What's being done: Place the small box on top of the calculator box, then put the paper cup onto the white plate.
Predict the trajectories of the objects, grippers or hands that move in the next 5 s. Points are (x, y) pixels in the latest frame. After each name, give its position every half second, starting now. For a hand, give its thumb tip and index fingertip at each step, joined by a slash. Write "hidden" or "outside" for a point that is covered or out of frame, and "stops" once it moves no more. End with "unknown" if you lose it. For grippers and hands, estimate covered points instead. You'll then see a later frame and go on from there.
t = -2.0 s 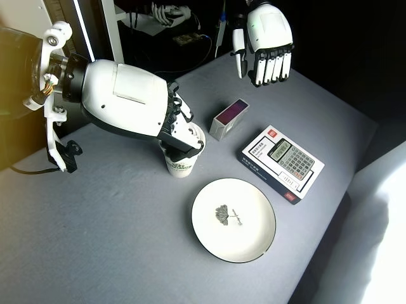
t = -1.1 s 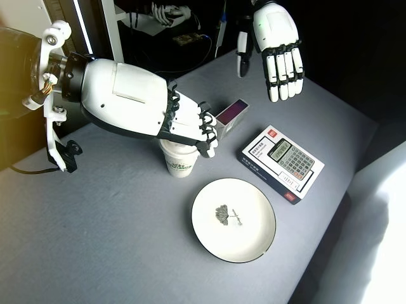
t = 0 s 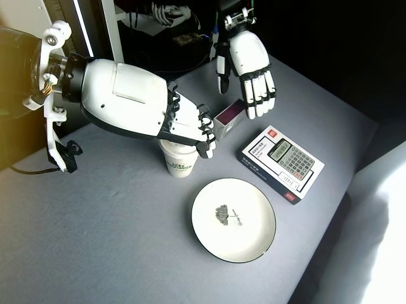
small box with purple side: (229, 120) (229, 120) (228, 119) (227, 119) (221, 115) (232, 117) (254, 123) (268, 133) (273, 141) (277, 149) (278, 151)
left robot hand: (171, 124)/(207, 125) (171, 124)/(207, 125) (171, 124)/(207, 125) (171, 124)/(207, 125) (171, 124)/(207, 125) (171, 124)/(207, 125) (171, 124)/(207, 125) (168, 129)/(204, 130) (161, 140)/(197, 143) (154, 152)/(189, 156) (165, 133)/(203, 135)
right robot hand: (222, 92)/(251, 118) (223, 99)/(251, 124) (223, 103)/(247, 127) (223, 107)/(242, 130) (221, 105)/(236, 123) (231, 106)/(245, 124) (253, 112)/(265, 128) (268, 121)/(282, 138) (269, 129)/(288, 150) (271, 138)/(294, 162) (265, 141)/(300, 166)

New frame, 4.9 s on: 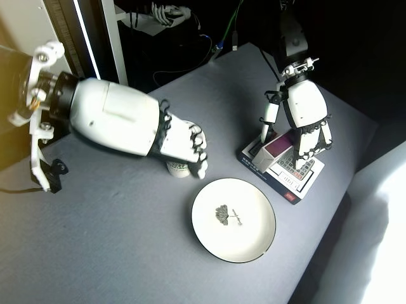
left robot hand: (162, 137)/(199, 141) (178, 118)/(219, 111) (174, 136)/(222, 137) (181, 120)/(224, 118) (185, 108)/(223, 103) (179, 117)/(220, 120) (175, 125)/(218, 127) (173, 129)/(217, 131) (172, 131)/(217, 131) (171, 132)/(217, 133) (169, 130)/(206, 134)
right robot hand: (264, 142)/(298, 167) (271, 137)/(309, 160) (274, 131)/(317, 153) (252, 105)/(291, 135) (232, 85)/(255, 116) (256, 86)/(290, 110) (235, 75)/(264, 100) (219, 66)/(239, 93) (211, 61)/(223, 89) (211, 60)/(224, 89) (213, 61)/(227, 89)

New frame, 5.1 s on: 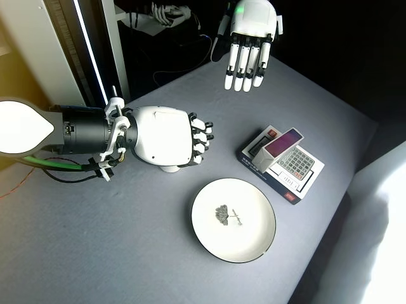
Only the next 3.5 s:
white lidded paper cup: (176, 145) (179, 147) (211, 151) hidden (244, 201) (239, 205) stops
left robot hand: (168, 130)/(203, 134) (173, 131)/(209, 138) (210, 135)/(253, 145) (240, 167)/(282, 181) (231, 183)/(279, 208) (222, 186)/(275, 216) (221, 187)/(281, 223) (216, 189)/(284, 228)

